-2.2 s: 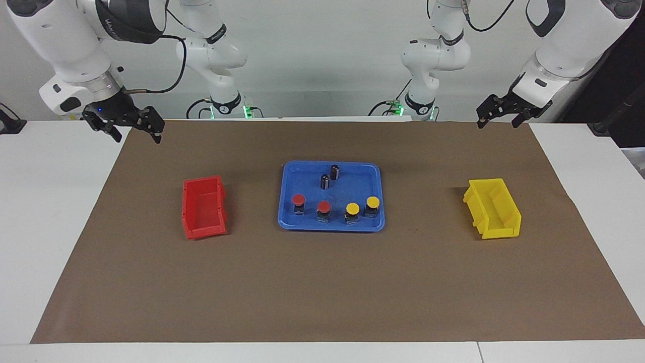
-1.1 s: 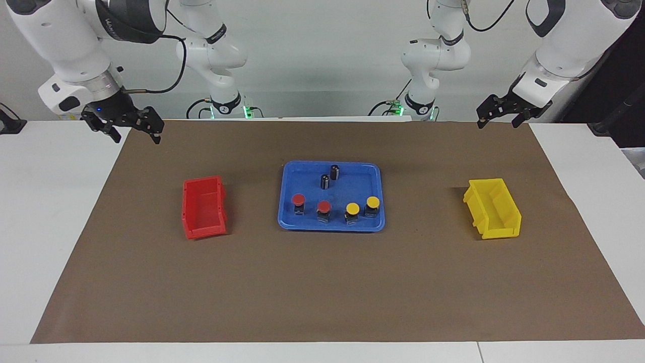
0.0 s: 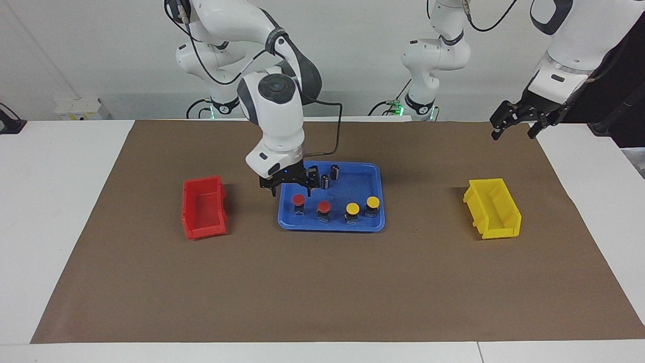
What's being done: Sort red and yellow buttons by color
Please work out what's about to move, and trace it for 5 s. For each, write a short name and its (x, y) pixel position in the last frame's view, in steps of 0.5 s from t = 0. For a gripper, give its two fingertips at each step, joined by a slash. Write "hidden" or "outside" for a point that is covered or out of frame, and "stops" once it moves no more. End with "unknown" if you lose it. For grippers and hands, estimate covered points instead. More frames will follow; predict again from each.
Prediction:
red push button: (298, 205) (298, 205) (298, 205) (298, 205) (298, 205) (277, 200) (221, 188) (205, 195) stops
yellow push button: (372, 207) (372, 207) (372, 207) (372, 207) (372, 207) (372, 207) (372, 207) (372, 207) (372, 207) (373, 204) (437, 185)
robot's left gripper: (497, 137)/(531, 135) (500, 138)/(534, 135) (497, 135)/(531, 133) (497, 134)/(531, 132) (497, 135)/(531, 132) (486, 137)/(521, 135) (401, 171)/(431, 171) (367, 193)/(389, 194) (362, 200)/(384, 201) (364, 205)/(376, 205) (420, 178)/(433, 177)
robot's right gripper: (276, 195)/(307, 195) (284, 207)/(313, 207) (282, 205)/(307, 205) (284, 203)/(306, 203) (292, 204)/(306, 204) (279, 201)/(292, 200) (206, 188)/(220, 186) (196, 192)/(209, 189) (194, 196)/(207, 193) stops

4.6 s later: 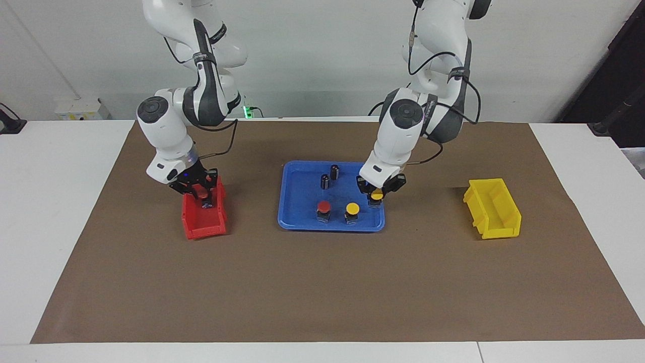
red push button: (324, 211) (324, 211) (324, 211) (324, 211) (324, 211) (324, 211) (321, 211) (257, 207) (205, 206) (202, 210) (202, 213)
yellow push button: (376, 199) (459, 182) (508, 194) (501, 196) (491, 200) stops
robot's left gripper: (368, 199)/(379, 198) (457, 180)/(470, 179) (504, 191)/(516, 190) (494, 196)/(506, 195) (484, 199)/(495, 198) (486, 195)/(504, 194) (450, 191)/(479, 188) (399, 192)/(428, 189) (355, 207)/(382, 202) (339, 217)/(365, 212) (343, 213)/(355, 210)
robot's right gripper: (197, 198)/(210, 195) (193, 196)/(211, 192) (204, 191)/(232, 185) (299, 197)/(327, 194) (318, 214)/(342, 212) (313, 214)/(335, 213) (315, 213)/(328, 213) (239, 201)/(253, 200) (192, 212)/(206, 209) stops

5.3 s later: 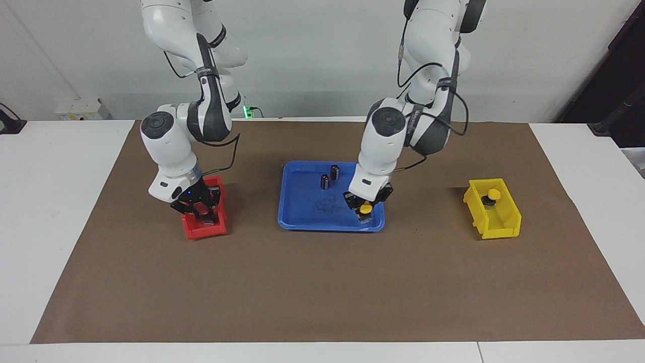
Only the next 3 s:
yellow push button: (365, 213) (477, 198) (506, 205) (514, 206) (502, 211) (498, 217) (498, 219)
robot's left gripper: (358, 212)/(369, 209) (472, 193)/(485, 190) (503, 202)/(515, 200) (509, 203)/(521, 202) (496, 208)/(508, 208) (491, 214)/(502, 214) (489, 217)/(505, 216)
robot's right gripper: (198, 217)/(211, 213) (192, 218)/(214, 211) (172, 195)/(206, 186) (139, 157)/(176, 154) (112, 147)/(149, 147) (102, 143)/(140, 144) (103, 143)/(140, 144)

